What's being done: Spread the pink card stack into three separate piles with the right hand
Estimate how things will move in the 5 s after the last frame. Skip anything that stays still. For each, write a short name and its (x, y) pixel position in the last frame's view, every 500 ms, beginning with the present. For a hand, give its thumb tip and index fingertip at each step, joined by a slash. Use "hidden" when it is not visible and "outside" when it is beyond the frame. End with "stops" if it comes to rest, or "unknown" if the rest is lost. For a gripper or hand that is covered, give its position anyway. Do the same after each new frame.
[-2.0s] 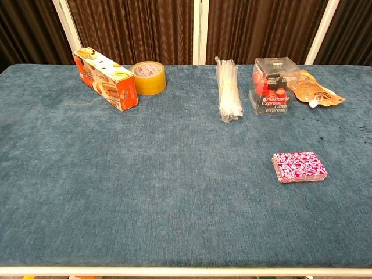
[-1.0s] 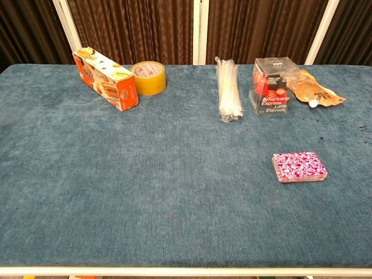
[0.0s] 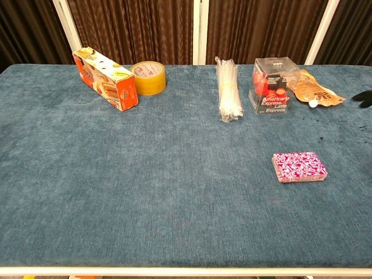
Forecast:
pink patterned card packet: (299, 166) (299, 166) (299, 166) (299, 166) (298, 165) (298, 164) (298, 165) (296, 163) (288, 158) (252, 144) (225, 147)
right robot hand: (371, 152)/(353, 99) (336, 171)/(305, 128) (319, 179)/(292, 142) (312, 179)/(288, 148) (306, 179)/(285, 150) (303, 178)/(282, 151) (302, 178)/(283, 152) (301, 176)/(283, 150) (294, 171)/(275, 144) (260, 158)/(240, 131) (230, 158)/(214, 135)

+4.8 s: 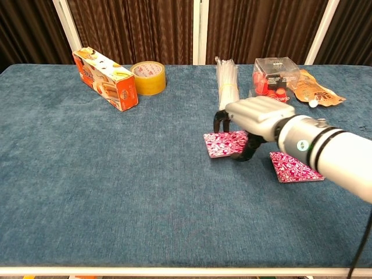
pink patterned card packet: (228, 144) (221, 152) stops
pink patterned card packet: (298, 166) (298, 166) (298, 166) (298, 166) (298, 166) (297, 166) (296, 166) (296, 166) (296, 162) (307, 145) (328, 129)
right robot hand: (232, 156)/(216, 132) (227, 162)/(211, 139) (230, 160)/(208, 130) (288, 162)/(262, 128) (305, 176)/(278, 140) (306, 181)/(282, 149) (300, 179)/(281, 153) (298, 178)/(281, 153) (299, 175)/(282, 149) (310, 157)/(295, 132) (330, 141)/(317, 117)

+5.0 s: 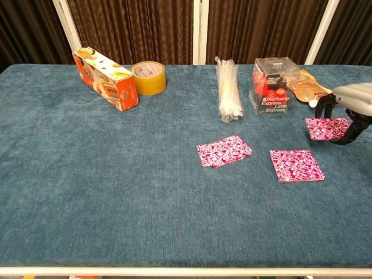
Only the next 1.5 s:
pink patterned card packet: (328, 129) (324, 135) (320, 134) (320, 134)
right robot hand: (330, 141)/(317, 117) (327, 147)/(313, 124) (334, 137)/(310, 89) outside

